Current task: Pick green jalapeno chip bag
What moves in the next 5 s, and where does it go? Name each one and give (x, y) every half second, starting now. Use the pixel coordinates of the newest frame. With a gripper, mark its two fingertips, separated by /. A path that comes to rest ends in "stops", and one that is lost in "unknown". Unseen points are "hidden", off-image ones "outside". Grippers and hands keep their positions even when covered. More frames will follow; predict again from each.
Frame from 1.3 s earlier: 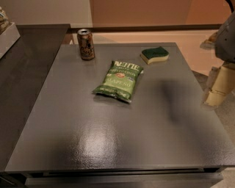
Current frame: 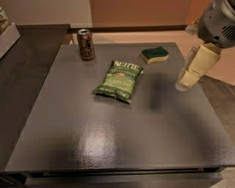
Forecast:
robot gripper with beige fingers: (181, 88)/(187, 30) (161, 85)/(171, 32) (141, 82)/(155, 35) (132, 81)/(147, 38) (124, 82)/(140, 43) (118, 84)/(133, 48) (111, 87)/(125, 53) (111, 92)/(124, 59) (113, 95)/(124, 64) (115, 95)/(125, 68) (118, 91)/(125, 72)

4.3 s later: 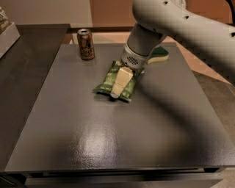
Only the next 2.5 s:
green jalapeno chip bag: (119, 81) (120, 79) (122, 78) (123, 74) (125, 63) (126, 54)
robot gripper with beige fingers: (115, 97)/(125, 67) (117, 92)/(125, 71) (120, 88)/(125, 75) (123, 83)/(126, 75) (126, 72)/(129, 65) (129, 64)/(131, 57)

